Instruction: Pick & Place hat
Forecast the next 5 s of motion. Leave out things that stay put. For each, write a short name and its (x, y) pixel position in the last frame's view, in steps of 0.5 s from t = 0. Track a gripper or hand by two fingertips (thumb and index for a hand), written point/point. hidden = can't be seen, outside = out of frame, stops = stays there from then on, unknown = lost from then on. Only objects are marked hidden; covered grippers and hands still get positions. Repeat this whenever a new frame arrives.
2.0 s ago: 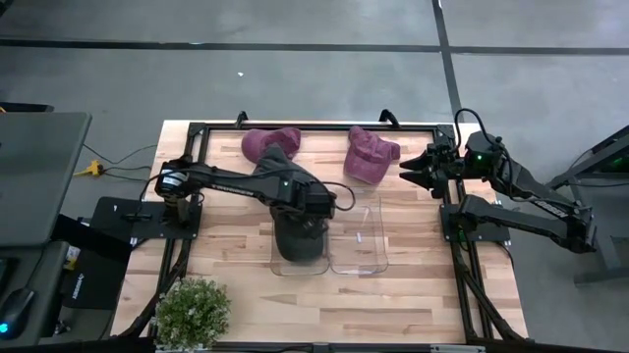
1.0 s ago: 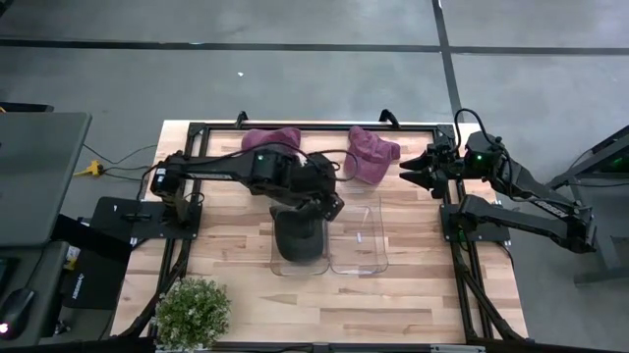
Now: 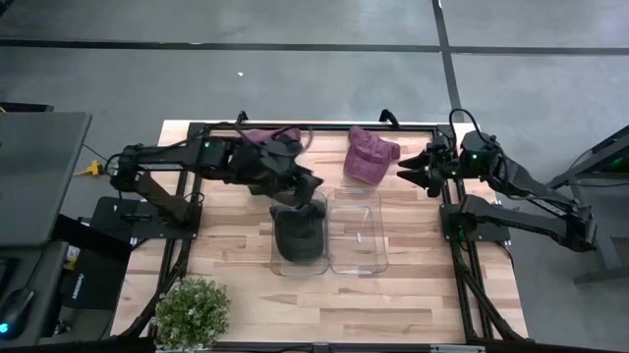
robot's left gripper: (315, 171)/(325, 179) (297, 174)/(301, 177) (269, 177)/(265, 181) (258, 171)/(259, 178) (259, 182)/(262, 189) (261, 193)/(262, 202) (251, 192)/(251, 200) (246, 189)/(246, 197) stops
robot's right gripper: (397, 174)/(397, 165) (394, 173)/(395, 165) (385, 167)/(386, 159) (375, 148)/(381, 145) (371, 129)/(383, 130) (369, 142)/(383, 145) (366, 145)/(379, 148) (362, 150)/(375, 154) (361, 152)/(371, 154) (364, 153)/(364, 153) (364, 146)/(364, 146)

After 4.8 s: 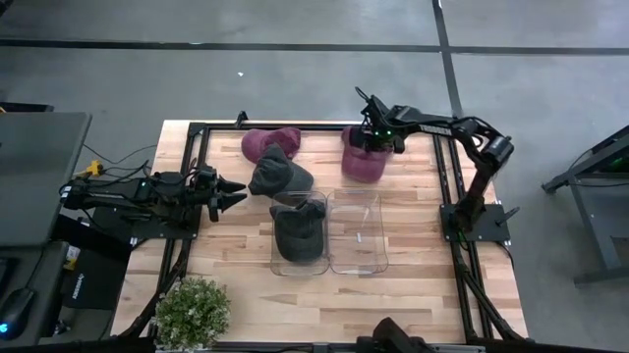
maroon baseball cap: (365, 153) (365, 145) (370, 137) (371, 133) (373, 135) (378, 141) (403, 159) (449, 177) (433, 176) (399, 172) (366, 167)
robot's right gripper: (364, 150)/(364, 150) (366, 141)/(366, 141) (373, 132)/(373, 132) (375, 129)/(375, 129) (379, 131)/(379, 131) (390, 137)/(390, 137) (417, 154)/(417, 154) (472, 179)/(472, 179) (463, 174)/(463, 174) (423, 137)/(423, 137) (381, 153)/(381, 153)

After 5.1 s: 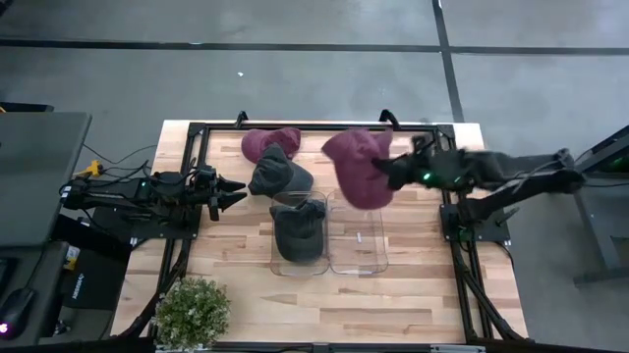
maroon baseball cap: (360, 166) (346, 198) (350, 220) (359, 225) (363, 231) (363, 236) (363, 238) stops
robot's right gripper: (373, 162)/(373, 162) (354, 193)/(354, 193) (355, 217)/(355, 217) (368, 221)/(368, 221) (366, 224)/(366, 224) (352, 225)/(352, 225) (347, 226)/(347, 226) (357, 234)/(357, 234) (363, 238)/(363, 238) (361, 236)/(365, 236) (356, 235)/(370, 233)

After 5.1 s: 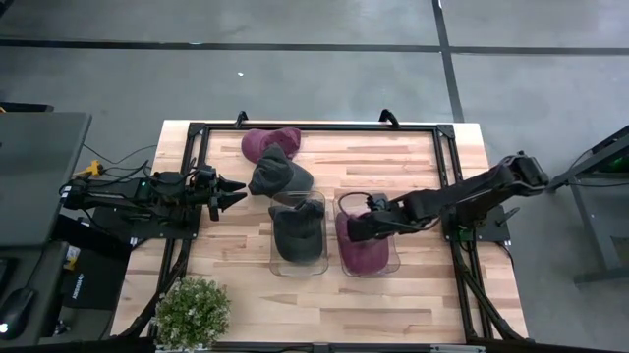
robot's right gripper: (357, 233)/(370, 231) (360, 209)/(371, 205) (387, 184)/(393, 174) (420, 172)/(423, 161) (428, 168)/(429, 165) (424, 163)/(424, 163) (402, 177)/(402, 177) (404, 179)/(404, 179) (394, 194)/(394, 194) (392, 194)/(392, 194) (392, 199)/(392, 199)

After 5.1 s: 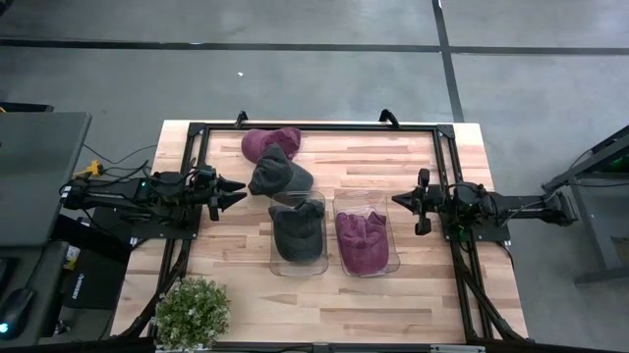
robot's left gripper: (245, 185)/(247, 193) (245, 185)/(247, 193) (245, 184)/(246, 192) (247, 179)/(249, 187) (260, 182)/(262, 194) (270, 182)/(269, 195) (274, 176)/(272, 186) (272, 166)/(270, 173) (279, 156)/(276, 173) (275, 152)/(271, 168) (275, 158)/(269, 173)

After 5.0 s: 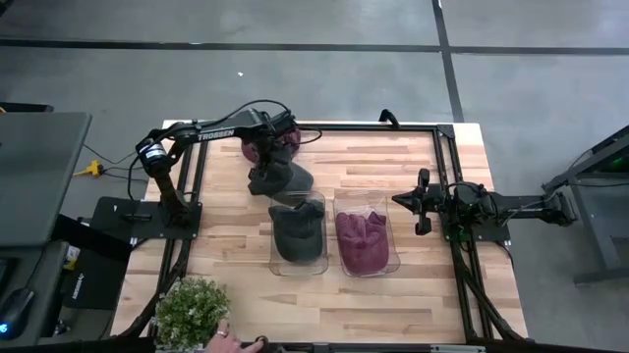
dark grey baseball cap: (281, 176) (282, 176) (284, 176) (284, 176) (283, 175) (287, 165) (292, 159) (292, 180) (294, 202) (296, 214) (298, 220)
human hand: (267, 351)/(261, 342) (269, 351)/(264, 344) (265, 351)/(256, 345) (258, 351)/(248, 348) (255, 351)/(247, 350) (251, 351)/(242, 345) (248, 349)/(225, 340) outside outside outside outside
robot's left gripper: (275, 158)/(269, 173) (280, 158)/(274, 172) (279, 163)/(276, 170) (278, 167)/(278, 167) (275, 166)/(275, 166) (280, 154)/(280, 154) (284, 141)/(284, 141) (285, 163)/(285, 163) (288, 187)/(288, 187) (287, 192)/(287, 192) (291, 206)/(291, 206)

